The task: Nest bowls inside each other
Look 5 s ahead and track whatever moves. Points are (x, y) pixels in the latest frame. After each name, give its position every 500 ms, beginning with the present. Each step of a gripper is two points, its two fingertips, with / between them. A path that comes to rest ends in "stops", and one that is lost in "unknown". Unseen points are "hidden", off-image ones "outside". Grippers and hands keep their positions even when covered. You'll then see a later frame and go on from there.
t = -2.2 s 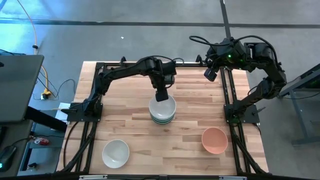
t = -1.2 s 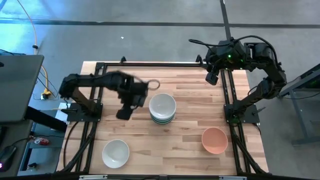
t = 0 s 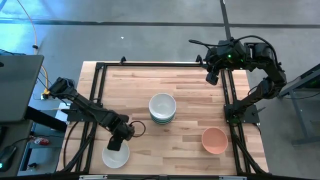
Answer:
white bowl: (115, 154) (115, 154) (115, 154) (116, 154) (118, 151) (122, 147) (129, 128) (137, 110) (148, 103) (159, 100) (162, 102)
robot's left gripper: (124, 135)/(122, 140) (122, 139)/(121, 144) (123, 138)/(123, 142) (124, 140)/(123, 143) (124, 139)/(124, 139) (124, 134)/(124, 134) (129, 115)/(129, 115) (134, 96)/(134, 96) (149, 89)/(149, 89) (159, 89)/(159, 89) (161, 92)/(161, 92)

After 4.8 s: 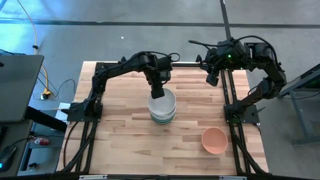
white bowl: (162, 102) (162, 103) (163, 105) (163, 107) (163, 108) (163, 106) stops
robot's left gripper: (160, 90)/(160, 90) (161, 94)/(161, 94) (161, 92)/(161, 92) (161, 93)/(161, 93) (162, 96)/(162, 96) (161, 93)/(161, 93) (161, 92)/(161, 94) (158, 86)/(158, 91) (126, 66)/(126, 73) (104, 65)/(104, 72) (117, 73)/(116, 79)
robot's right gripper: (200, 68)/(202, 63) (200, 68)/(202, 63) (200, 68)/(202, 63) (200, 68)/(202, 63) (200, 68)/(202, 63) (200, 68)/(202, 63) (200, 68)/(202, 63) (200, 69)/(202, 64) (199, 84)/(199, 79) (210, 111)/(211, 106) (222, 123)/(223, 119)

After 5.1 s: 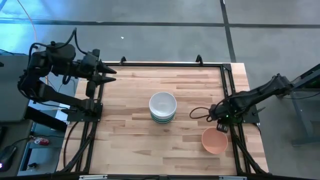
pink bowl: (214, 141) (214, 141) (214, 141) (214, 141) (214, 141) (214, 141) (214, 141) (213, 140) (209, 137) (207, 126) (204, 115)
robot's left gripper: (117, 73)/(116, 79) (114, 72)/(113, 78) (114, 72)/(113, 78) (114, 72)/(113, 78) (114, 72)/(113, 78) (114, 73)/(113, 79) (114, 74)/(113, 79) (114, 74)/(113, 79) (114, 74)/(113, 79) (112, 74)/(111, 80) (110, 74)/(109, 80)
robot's right gripper: (221, 124)/(222, 120) (218, 127)/(219, 123) (221, 129)/(222, 125) (216, 127)/(217, 123) (216, 128)/(216, 124) (214, 128)/(214, 124) (212, 131)/(212, 126) (212, 129)/(212, 128) (212, 129)/(212, 129) (209, 124)/(209, 124) (215, 111)/(215, 111)

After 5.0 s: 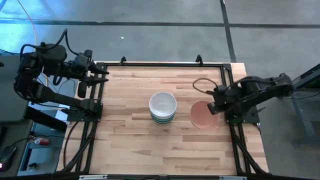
pink bowl: (204, 115) (189, 108) (174, 101) (168, 98) (165, 99) (164, 102) (163, 106) (163, 107) stops
robot's left gripper: (110, 74)/(109, 80) (108, 76)/(107, 82) (101, 77)/(101, 83) (94, 76)/(94, 82) stops
robot's right gripper: (215, 111)/(215, 111) (200, 100)/(200, 100) (182, 94)/(182, 94) (180, 90)/(180, 90) (176, 96)/(176, 96) (174, 97)/(174, 97) (174, 101)/(174, 101) (174, 102)/(174, 102) (174, 103)/(174, 103) (173, 103)/(175, 102) (171, 100)/(175, 98)

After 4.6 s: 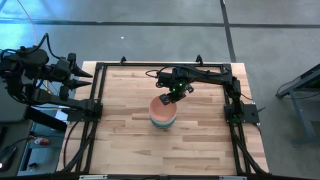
robot's left gripper: (94, 77)/(93, 83) (94, 75)/(94, 81) (91, 64)/(90, 71) (106, 55)/(106, 63) (108, 60)/(108, 67) (107, 71)/(107, 77) (107, 77)/(107, 82) (106, 77)/(107, 82) (109, 77)/(109, 81) (112, 77)/(113, 81) (116, 82)/(116, 86)
robot's right gripper: (173, 103)/(175, 102) (170, 96)/(173, 93) (179, 86)/(179, 82) (217, 67)/(217, 61) (242, 77)/(241, 71) (240, 80)/(239, 75) (228, 84)/(227, 79) (230, 81)/(229, 76) stops

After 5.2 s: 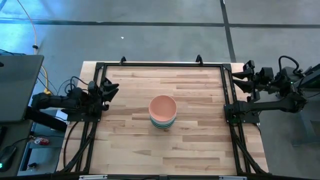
robot's left gripper: (119, 85)/(119, 89) (124, 96)/(123, 101) (121, 104)/(119, 108) (121, 108)/(119, 112) (123, 106)/(122, 111) (125, 107)/(124, 111) (125, 106)/(124, 111) stops
robot's right gripper: (231, 80)/(231, 74) (232, 79)/(231, 74) (231, 78)/(230, 74) (227, 78)/(226, 74) (228, 79)/(226, 74) (227, 80)/(225, 75) (225, 81)/(224, 76) (224, 82)/(223, 77) (224, 82)/(223, 77) (224, 83)/(223, 78) (224, 84)/(223, 80)

